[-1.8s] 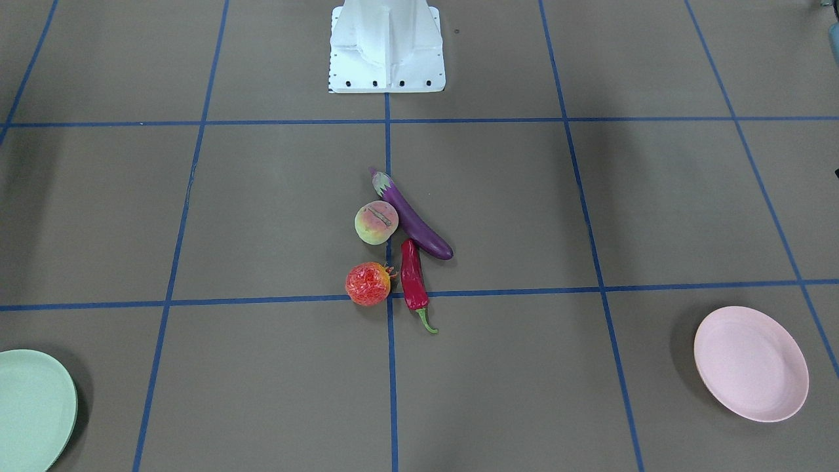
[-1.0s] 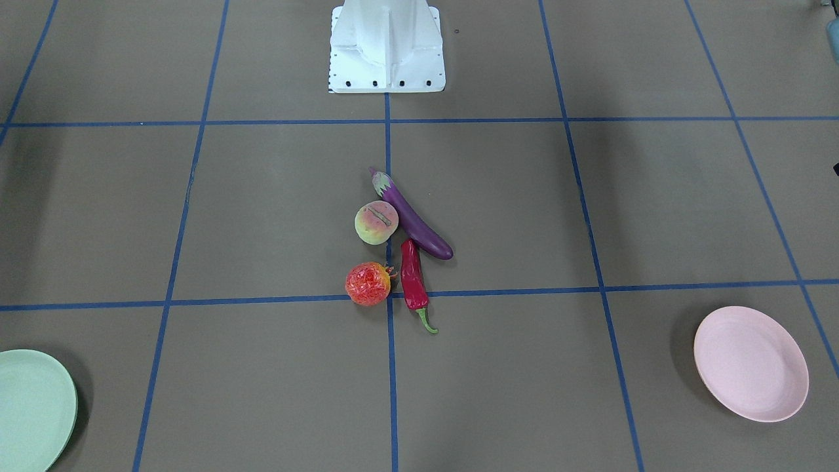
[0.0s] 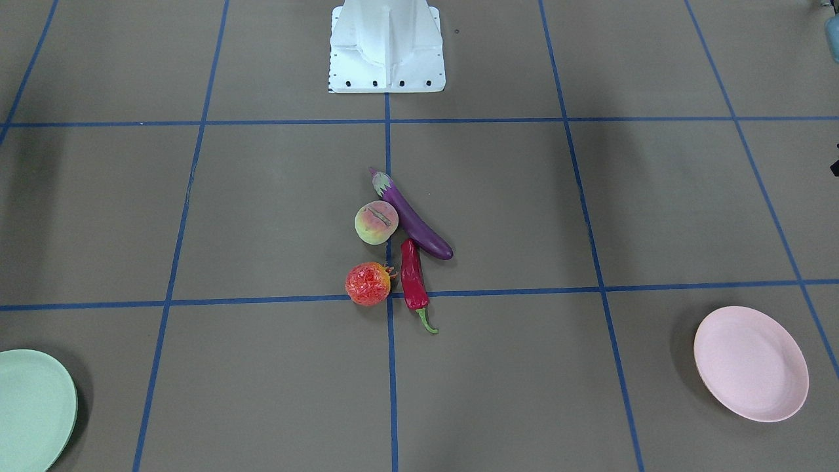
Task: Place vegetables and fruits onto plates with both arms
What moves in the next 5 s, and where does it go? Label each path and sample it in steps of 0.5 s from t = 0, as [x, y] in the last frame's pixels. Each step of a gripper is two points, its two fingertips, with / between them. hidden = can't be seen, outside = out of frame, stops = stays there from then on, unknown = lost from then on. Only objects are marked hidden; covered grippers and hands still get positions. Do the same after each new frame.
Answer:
purple eggplant: [413, 219] [413, 219] [413, 219] [413, 219] [413, 219] [413, 219] [417, 220] [427, 224] [438, 227] [526, 260] [653, 307]
red chili pepper: [414, 282] [414, 282] [414, 282] [414, 282] [414, 282] [414, 282] [413, 283] [408, 287] [403, 291] stops
robot's left gripper: outside/[834, 174] [834, 186]/[791, 185] [703, 215]/[662, 220] [558, 226]/[518, 240] [462, 214]/[424, 235] [437, 218]/[403, 239] [430, 223]/[400, 242] [425, 228]/[406, 240] [434, 233]/[419, 243] [516, 260]/[500, 269] [663, 317]/[644, 323]

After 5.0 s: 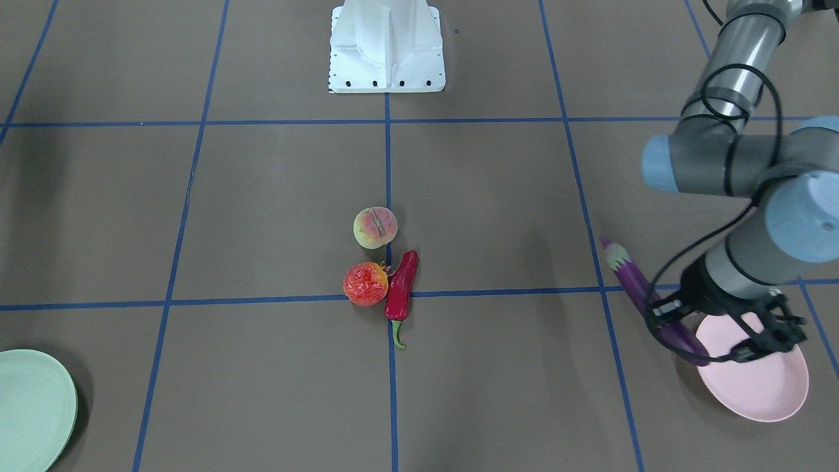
purple eggplant: [653, 307] [715, 332] [777, 357] [769, 359] [760, 361] [753, 362] stops
robot's left gripper: [663, 317]/[644, 323] [782, 355]/[762, 362] [795, 369]/[774, 377] [813, 369]/[765, 387] [807, 377]/[759, 395] [763, 365]/[719, 385] [708, 349]/[668, 371] [701, 341]/[661, 363] [696, 337]/[657, 360] [697, 333]/[658, 356] [698, 329]/[660, 351]
robot's right gripper: outside outside [23, 227]/outside [156, 232]/[107, 237] [291, 211]/[245, 210] [354, 209]/[313, 196] [383, 223]/[347, 202] [396, 234]/[362, 210] [393, 234]/[359, 210] [393, 235]/[360, 212] [393, 239]/[362, 217]

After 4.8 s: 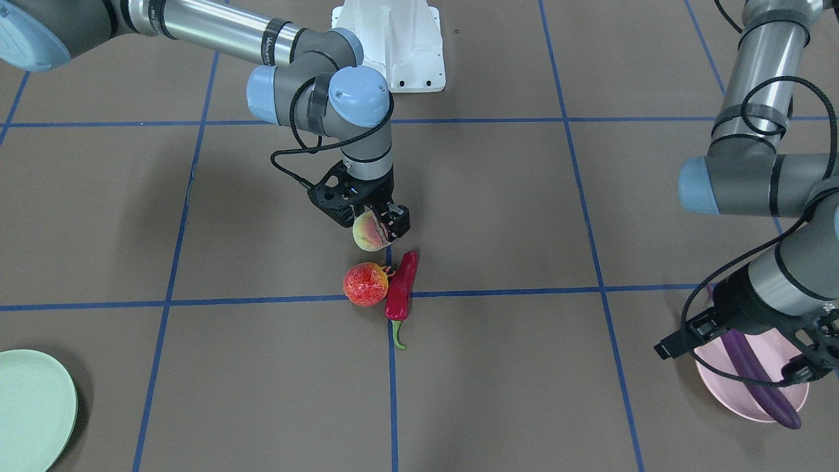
peach: [374, 229] [351, 237] [327, 244] [222, 292] [107, 345] [53, 370] [0, 395] stops
robot's left gripper: [698, 330]/[659, 352] [697, 328]/[659, 350] [668, 319]/[630, 341] [564, 298]/[521, 314] [487, 283]/[440, 290] [455, 280]/[406, 280] [442, 284]/[396, 270] [438, 281]/[400, 258] [425, 277]/[390, 254] [419, 281]/[389, 261] [414, 278]/[397, 267]
robot's right gripper: [392, 238]/[362, 216] [393, 240]/[364, 219] [370, 246]/[340, 224] [262, 285]/[227, 263] [112, 358]/[67, 340] [28, 400]/outside [5, 406]/outside [5, 402]/outside outside outside outside

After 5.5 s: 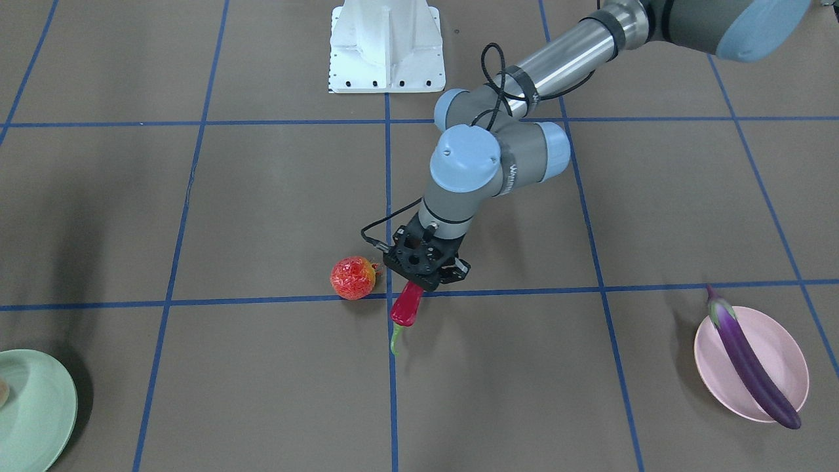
red chili pepper: [410, 299] [572, 328] [734, 356] [783, 364] [777, 362] stops
robot's left gripper: [425, 283]/[414, 276] [548, 319]/[535, 315] [724, 337]/[711, 338] [796, 328]/[783, 332] [797, 323]/[784, 327] [801, 325]/[775, 333] [788, 329]/[740, 340] [752, 332]/[705, 343] [739, 328]/[692, 340] stops
robot's right gripper: outside outside outside [12, 371]/outside [22, 370]/outside [61, 356]/[8, 341] [194, 297]/[152, 278] [304, 267]/[270, 241] [346, 286]/[321, 252] [352, 285]/[330, 250] [358, 285]/[338, 249]

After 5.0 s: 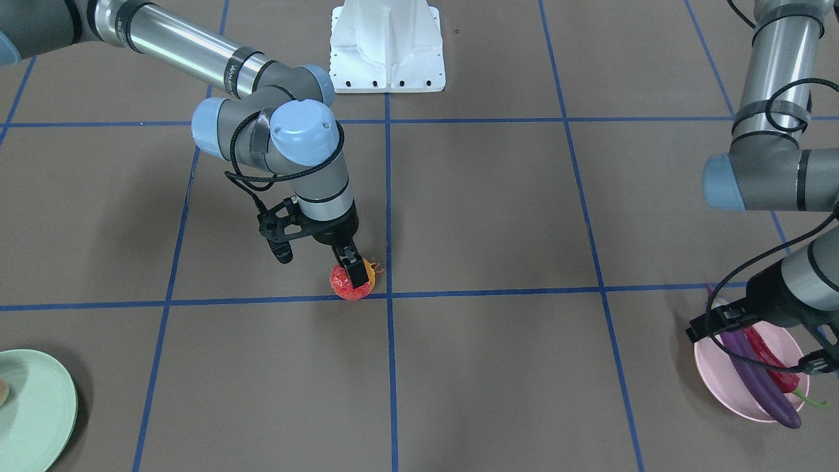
red pomegranate: [353, 278] [353, 278] [353, 279] [353, 279] [260, 319] [168, 359] [85, 389] [21, 398] [5, 401] [12, 400] [20, 399]
robot's left gripper: [737, 325]/[691, 336] [738, 324]/[691, 335] [739, 322]/[693, 333] [740, 320]/[693, 332] [739, 320]/[693, 331] [733, 319]/[686, 330] [713, 313]/[667, 325] [707, 312]/[662, 324] [707, 312]/[661, 324] [707, 312]/[661, 323] [710, 304]/[662, 311]
robot's right gripper: [358, 285]/[338, 249] [361, 288]/[341, 252] [361, 292]/[342, 257] [361, 298]/[343, 263] [359, 299]/[343, 270] [248, 353]/[225, 323] [65, 414]/[30, 389] outside [10, 417]/outside [35, 413]/outside [16, 405]/outside

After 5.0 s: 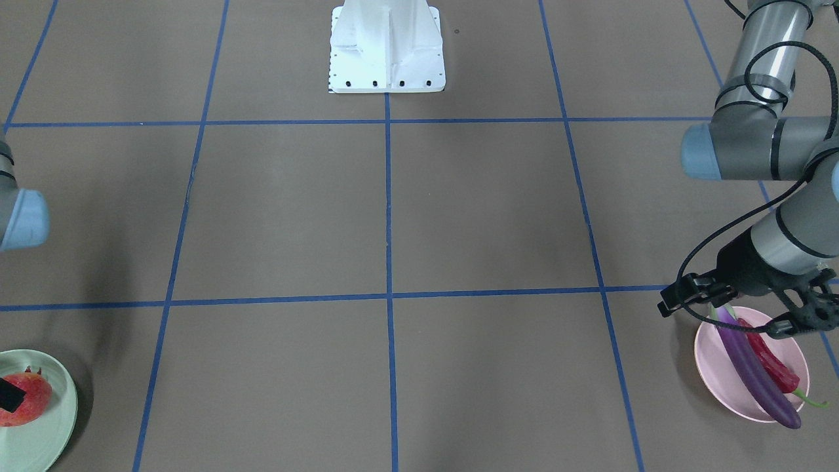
robot's left gripper: [710, 304]/[662, 311] [759, 265]/[708, 260] [816, 213]/[764, 205] outside/[798, 179] outside/[801, 159] outside/[829, 140] outside/[831, 125] outside/[828, 119] outside/[827, 117] outside/[827, 120] outside/[828, 124]
robot's right gripper: [16, 405]/outside outside outside outside outside outside outside stops

